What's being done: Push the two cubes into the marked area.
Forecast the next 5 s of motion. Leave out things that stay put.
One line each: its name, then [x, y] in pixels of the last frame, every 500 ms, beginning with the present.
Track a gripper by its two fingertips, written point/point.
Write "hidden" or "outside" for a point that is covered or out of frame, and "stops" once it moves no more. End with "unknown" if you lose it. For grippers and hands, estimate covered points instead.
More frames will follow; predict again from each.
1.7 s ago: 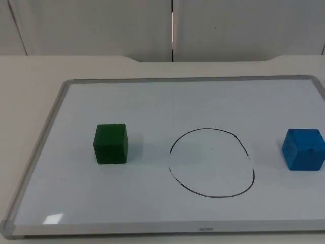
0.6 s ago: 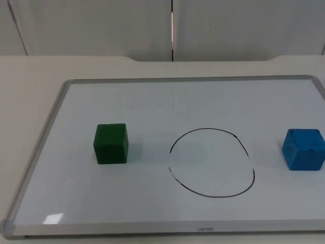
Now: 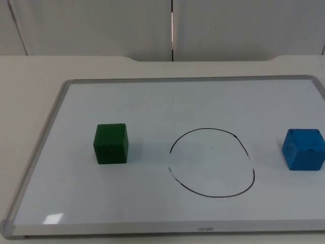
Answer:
green cube: [111, 144] [111, 144] [111, 144] [111, 144] [111, 144] [111, 144] [111, 144] [111, 144] [111, 144] [114, 144] [124, 144]
robot's left gripper: outside outside outside [12, 73]/[12, 73] [41, 91]/[41, 91] [66, 116]/[66, 116] [66, 143]/[66, 143] [76, 147]/[76, 147] [93, 150]/[93, 150] [97, 149]/[97, 149] [110, 143]/[110, 143]

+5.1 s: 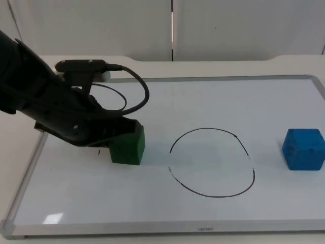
green cube: [127, 144] [132, 146] [140, 147] [147, 148] [153, 150] [157, 150] [161, 151] [168, 153] [175, 153] [182, 153] [189, 154]
robot's left gripper: [112, 143]/[112, 143] [116, 147]/[116, 147] [125, 152]/[125, 152] [127, 150]/[127, 150] [133, 152]/[133, 152] [138, 152]/[138, 152] [145, 154]/[145, 154] [149, 156]/[149, 156] [160, 154]/[160, 154] [167, 156]/[167, 156] [179, 158]/[179, 158]

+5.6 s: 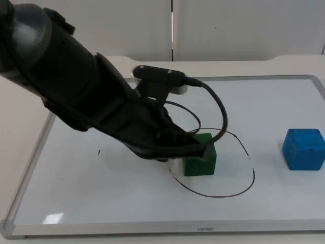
robot's left gripper: [176, 155]/[176, 155] [133, 81]/[133, 81] outside outside outside outside stops

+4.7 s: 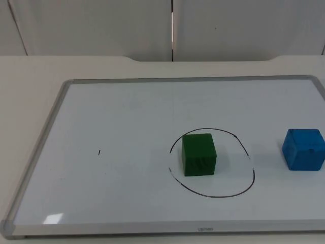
blue cube: [304, 149] [304, 149] [304, 149] [304, 149] [304, 149] [304, 149] [302, 149] [297, 150] [289, 152] [281, 153] [274, 154]
robot's right gripper: outside outside outside outside outside outside outside outside outside [316, 158]/[317, 158] [314, 162]/[314, 162]

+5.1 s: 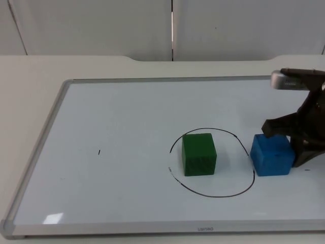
blue cube: [273, 155] [269, 155] [262, 155] [254, 155] [246, 155] [244, 155] [243, 155] [238, 155] [230, 156] stops
robot's right gripper: [311, 162]/[311, 162] [307, 162]/[307, 162] [301, 163]/[301, 163] [287, 172]/[288, 172] [281, 170]/[281, 170] [280, 148]/[280, 148] [280, 148]/[280, 148] [272, 145]/[272, 145] [268, 145]/[269, 145] [318, 54]/[318, 54] outside

